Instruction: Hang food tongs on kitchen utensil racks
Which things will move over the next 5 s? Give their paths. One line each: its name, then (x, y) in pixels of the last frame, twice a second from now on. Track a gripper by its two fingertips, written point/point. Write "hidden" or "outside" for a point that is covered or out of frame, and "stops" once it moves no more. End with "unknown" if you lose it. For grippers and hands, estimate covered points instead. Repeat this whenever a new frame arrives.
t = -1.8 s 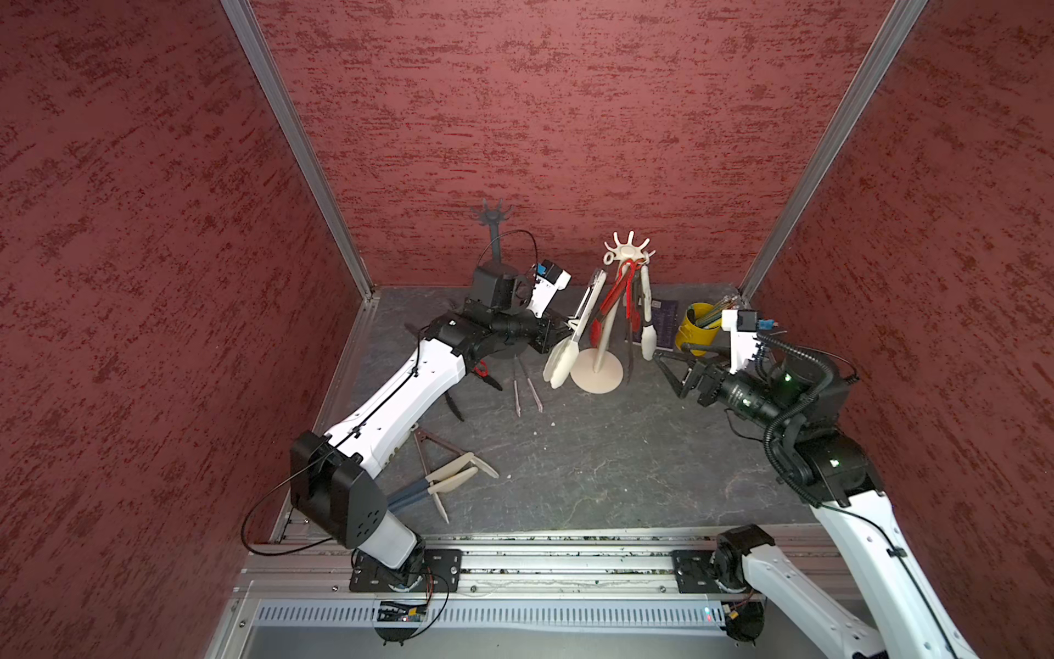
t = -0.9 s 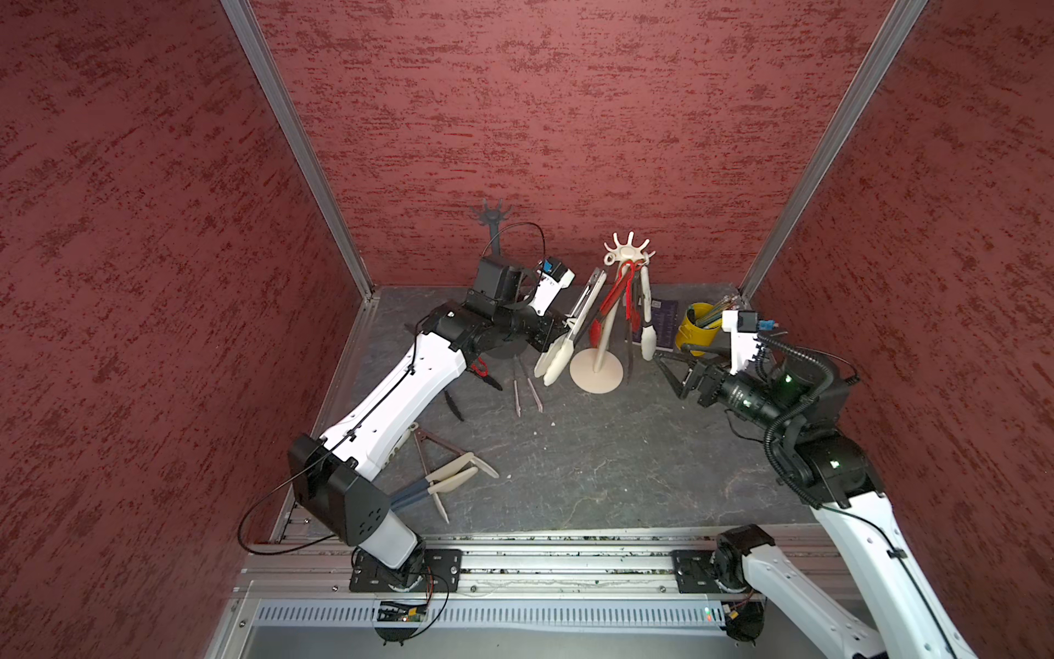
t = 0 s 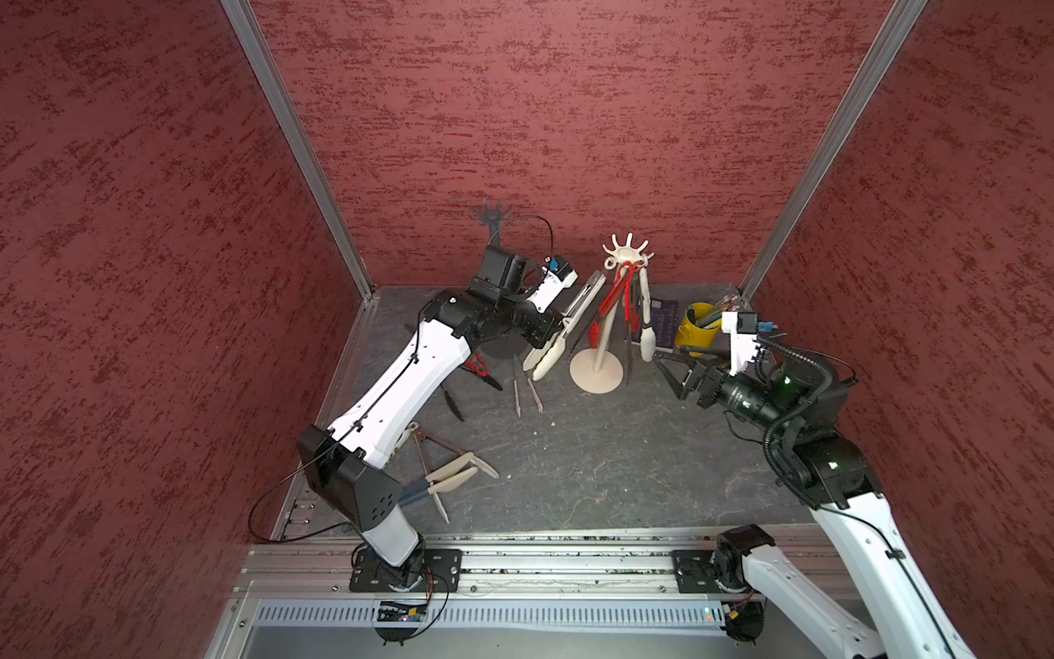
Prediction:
cream-tipped tongs: (560, 331) (580, 331) (590, 321) stops
robot's left gripper: (564, 321)/(567, 324) (560, 314)/(567, 321) (533, 300)/(563, 316) (506, 299)/(542, 307) (486, 326)/(524, 329) (469, 362)/(509, 357) (470, 389)/(509, 379) (493, 405)/(528, 400) (507, 398)/(527, 396) stops
robot's right gripper: (655, 355)/(681, 349) (656, 355)/(682, 349) (656, 358)/(682, 352) (652, 357)/(680, 355) (649, 361)/(676, 360) (644, 370)/(672, 371) (642, 377)/(668, 380) (644, 378)/(670, 381) stops

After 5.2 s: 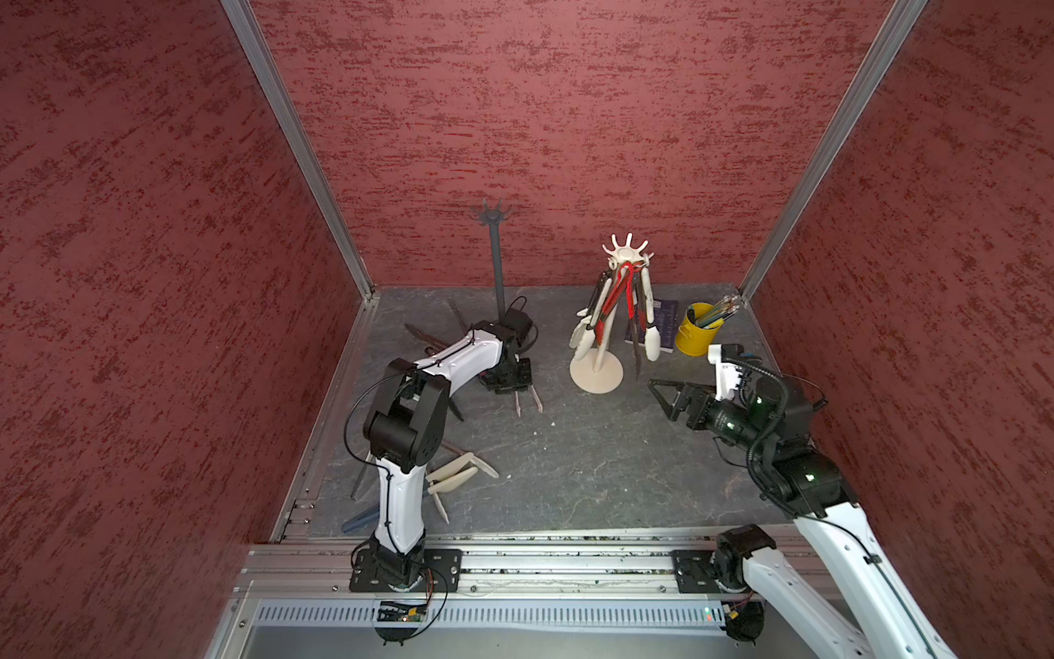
pink-tipped tongs: (525, 387) (525, 387) (527, 387) (524, 386) (518, 355) (515, 322) (516, 303) (528, 294) (541, 289) (551, 284) (566, 282)
robot's left gripper: (511, 391)/(523, 389) (513, 396)/(521, 395) (515, 394)/(520, 394) (515, 393)/(517, 393) (509, 361)/(511, 362) (508, 321)/(510, 322) (509, 307)/(511, 307) (519, 293)/(520, 294) (534, 288)/(534, 289) (544, 282)/(544, 284) (563, 281)/(563, 283)

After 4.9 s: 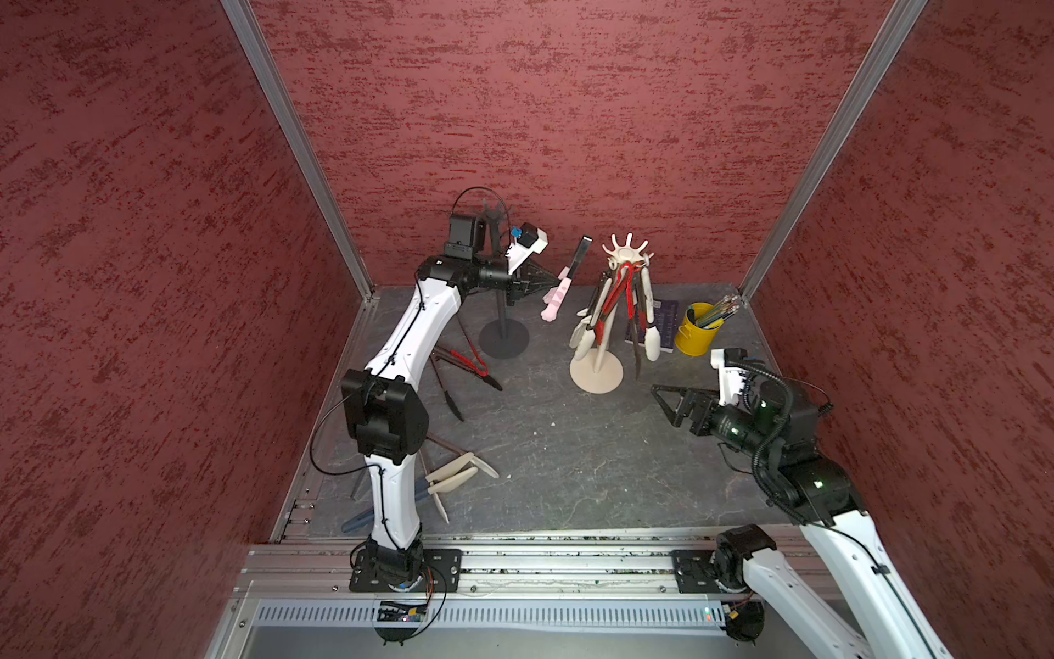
pink-tipped tongs: (565, 282) (570, 283) (575, 281) (576, 280) (580, 285) (581, 290) stops
robot's left gripper: (559, 280)/(560, 282) (568, 282)/(569, 283) (568, 280)/(568, 281) (570, 281)/(570, 282) (574, 284)/(574, 285) (575, 290)/(575, 292) (575, 295)/(575, 297) (569, 285)/(577, 310) (534, 264)/(550, 293) (495, 276)/(523, 296) (472, 260)/(508, 274)

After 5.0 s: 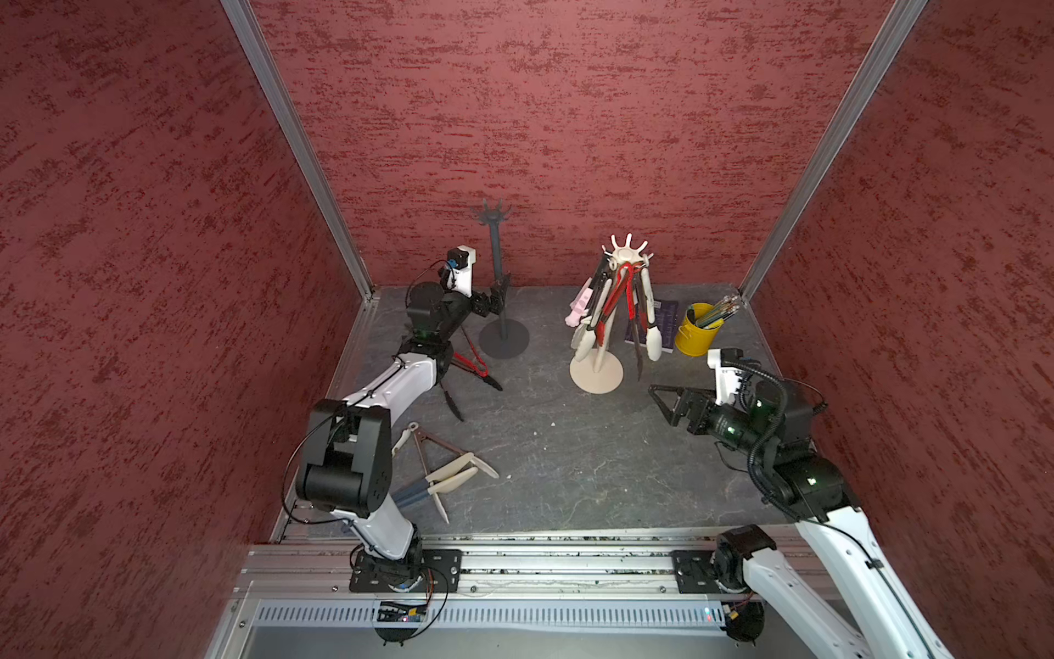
dark grey utensil rack: (499, 292) (499, 292) (499, 292) (499, 292) (502, 295) (517, 316) (525, 329) (522, 338) stops
robot's left gripper: (472, 260)/(508, 274) (483, 246)/(508, 255) (490, 245)/(506, 251) (499, 251)/(505, 253) (501, 254)/(508, 257) (520, 274)/(526, 277) (530, 289)/(536, 294) (524, 301)/(530, 305) (523, 304)/(532, 311) (499, 280)/(535, 302) (466, 293)/(507, 303)
robot's right gripper: (650, 388)/(677, 391) (652, 388)/(680, 392) (656, 381)/(683, 384) (656, 378)/(683, 381) (656, 378)/(684, 381) (651, 367)/(678, 370) (650, 358)/(678, 359) stops

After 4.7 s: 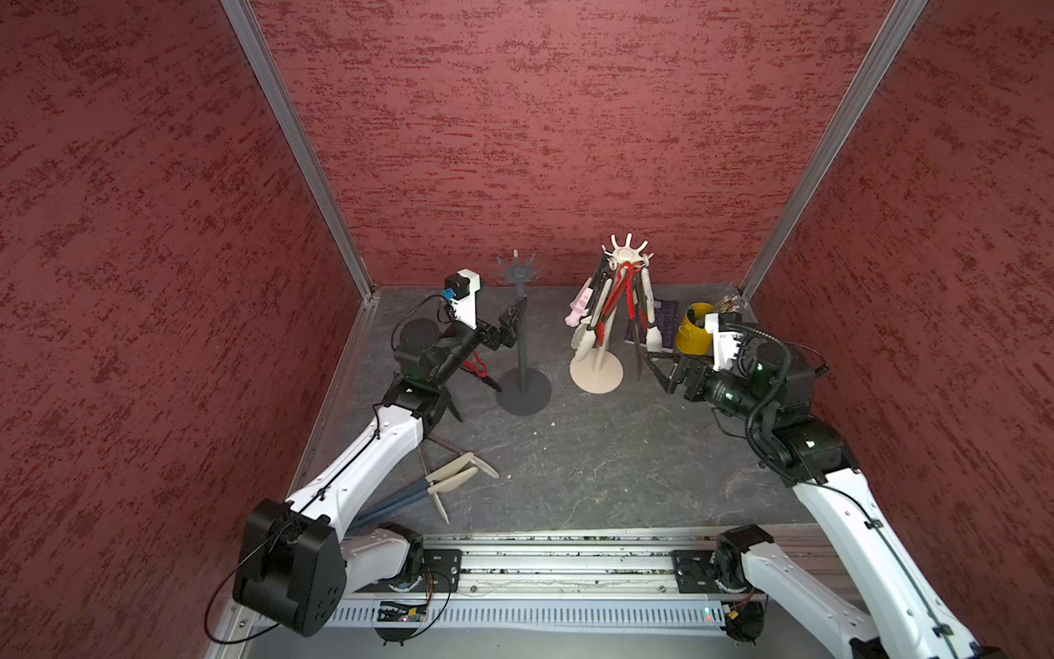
robot's left gripper: (486, 281)/(525, 299) (450, 315)/(491, 314) (430, 375)/(470, 359) (424, 411)/(461, 387) (424, 413)/(454, 391) (433, 403)/(457, 388) (437, 394)/(452, 384) (440, 389)/(447, 386) (442, 388)/(445, 386) (442, 383)/(445, 381) (442, 370)/(445, 369)
robot's right gripper: (646, 356)/(673, 357) (638, 354)/(665, 358) (612, 368)/(640, 369) (586, 383)/(619, 377) (560, 403)/(596, 387) (548, 419)/(584, 399) (546, 420)/(582, 401) (545, 419)/(582, 401) (547, 416)/(586, 397) (555, 413)/(595, 394) (564, 402)/(604, 386)

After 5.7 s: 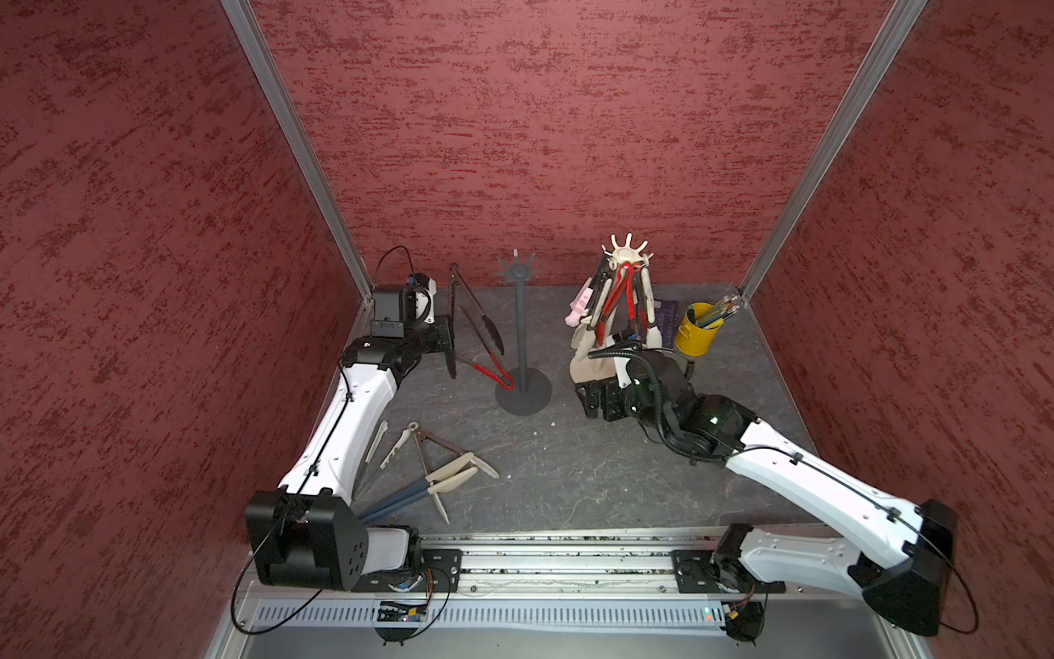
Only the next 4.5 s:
black-tipped steel tongs: (468, 320) (478, 313) (488, 316) (480, 322) (473, 332) (484, 355) (488, 366) (493, 361) stops
robot's left gripper: (449, 327)/(452, 326) (455, 316)/(458, 316) (470, 318)/(473, 319) (462, 325)/(465, 326) (451, 340)/(454, 341) (466, 373)/(469, 374) (467, 367)/(470, 368) (474, 362)/(477, 364) stops

